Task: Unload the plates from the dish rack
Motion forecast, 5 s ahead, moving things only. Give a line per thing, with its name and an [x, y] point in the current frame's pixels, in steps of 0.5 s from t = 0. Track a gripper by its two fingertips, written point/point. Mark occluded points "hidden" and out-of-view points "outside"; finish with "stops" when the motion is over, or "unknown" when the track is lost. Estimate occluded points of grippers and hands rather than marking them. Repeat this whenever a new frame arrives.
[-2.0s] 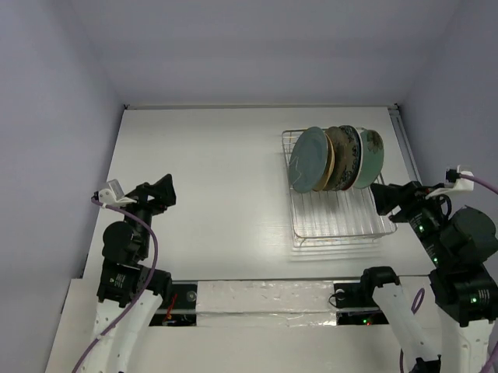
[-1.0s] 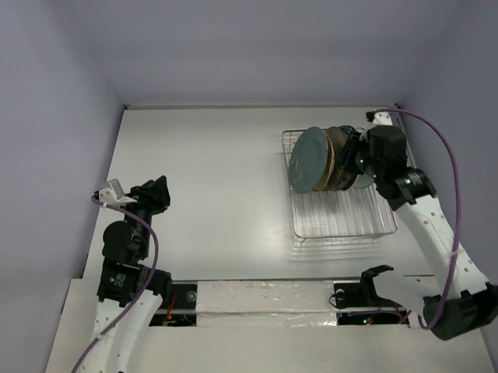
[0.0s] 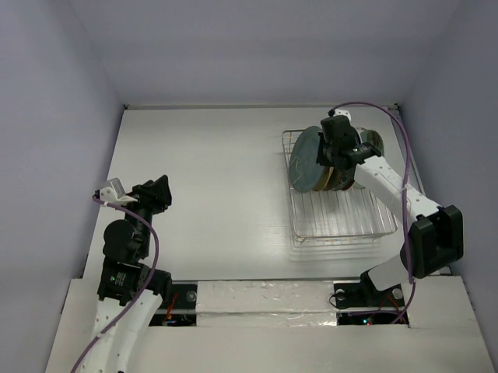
dark teal plate: [308, 159] [304, 130] [248, 141] [201, 176] [208, 183] [213, 188] stops
tan plate with bird design: [320, 161] [320, 161] [320, 161] [320, 161] [320, 161] [320, 161] [320, 161] [320, 161] [318, 160] [321, 135] [264, 137]
right gripper: [317, 161]/[322, 162] [317, 136]/[322, 139] [263, 143]/[266, 147] [214, 175]/[217, 178] [223, 181]/[225, 185] [233, 180]/[235, 186] [294, 167]/[298, 172] [312, 159]/[322, 163] [313, 156]/[319, 158] [327, 141]/[332, 143] [281, 139]/[284, 143]

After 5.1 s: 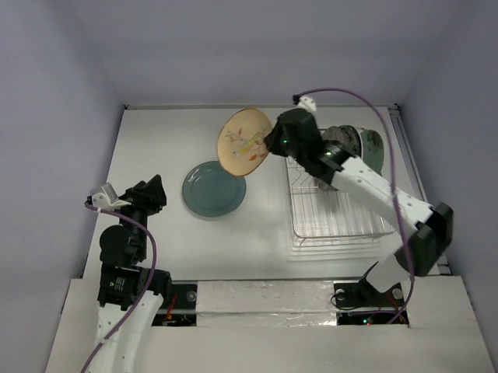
tan plate with bird design: [245, 141] [214, 170] [212, 187] stops
grey reindeer plate: [330, 158] [330, 158] [330, 158] [330, 158] [330, 158] [330, 158] [330, 158] [329, 158] [320, 144] [287, 137] [219, 168]
right gripper: [264, 140]/[267, 145] [232, 168]/[236, 172] [229, 185]/[233, 189] [227, 187]/[238, 194] [261, 185]/[263, 190] [321, 164]/[327, 169] [333, 162]/[341, 165] [331, 158]/[337, 161] [328, 146]/[332, 149] [304, 140]/[308, 144] [236, 167]/[240, 171]

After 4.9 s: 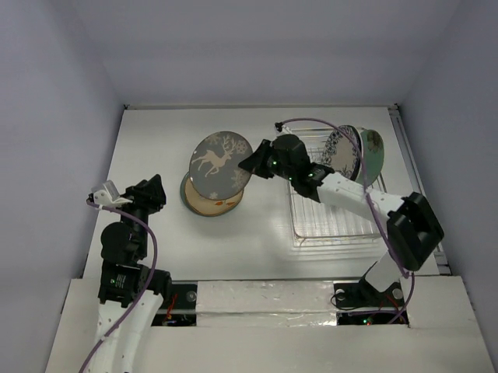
grey reindeer plate: [221, 166] [211, 177] [212, 184] [217, 187] stops
white plate with blue floral rim: [340, 157] [340, 157] [340, 157] [340, 157] [340, 157] [340, 157] [340, 157] [340, 157] [340, 157] [339, 156] [339, 143]
right gripper: [238, 165]/[242, 169] [227, 178]/[231, 182] [226, 186]/[232, 190] [226, 190]/[240, 196] [259, 181]/[261, 188] [342, 159]/[349, 164] [343, 158]/[351, 162] [345, 157]/[353, 161] [343, 158]/[351, 162] [341, 159]/[346, 161] [346, 149]/[351, 152]

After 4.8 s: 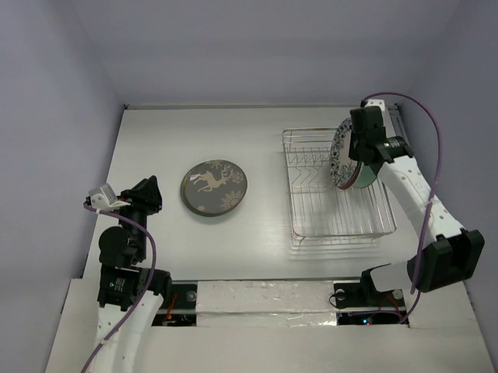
white plate with blue floral rim: [345, 152] [325, 127] [236, 166] [210, 180] [214, 183] stops
red plate with teal flower: [346, 157] [346, 157] [346, 157] [346, 157] [346, 157] [346, 157] [346, 157] [346, 157] [345, 157] [357, 146] [319, 130]
right gripper: [349, 156]/[354, 159] [341, 135]/[345, 140] [254, 168]/[258, 173] [226, 182]/[230, 186] [227, 185]/[235, 191] [235, 192]/[247, 195] [294, 168]/[301, 171] [327, 161]/[334, 164] [343, 160]/[350, 162] [356, 151]/[361, 153] [334, 140]/[338, 144]

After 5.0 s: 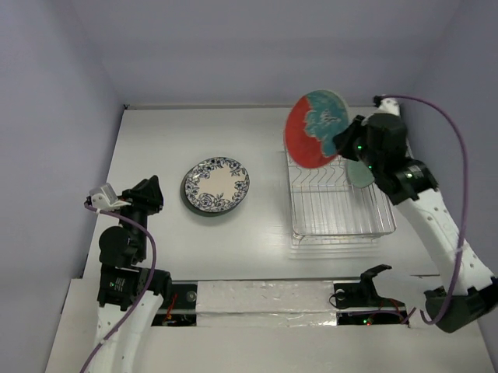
red plate with teal flower: [317, 129] [249, 160] [218, 177] [216, 182] stops
mint green plate with flower: [365, 159] [365, 159] [365, 159] [365, 159] [365, 159] [365, 159] [365, 157] [371, 155] [336, 157] [272, 161] [224, 164]
right gripper: [333, 139]/[337, 143] [266, 165]/[270, 169] [235, 179]/[239, 183] [234, 184]/[246, 188] [284, 168]/[294, 172] [345, 156]/[352, 160] [365, 157]/[372, 159] [370, 155]/[375, 157] [340, 157]/[344, 160] [285, 162]/[289, 165] [241, 166]/[245, 170]

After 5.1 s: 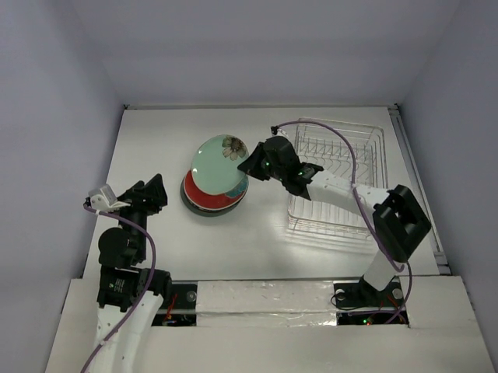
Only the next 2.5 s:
mint green plate with flower: [220, 165] [215, 176] [214, 182] stops
right gripper: [237, 167]/[241, 171] [230, 178]/[234, 182] [224, 183]/[234, 189] [229, 186]/[244, 191] [286, 175]/[294, 175] [356, 163]/[360, 162]

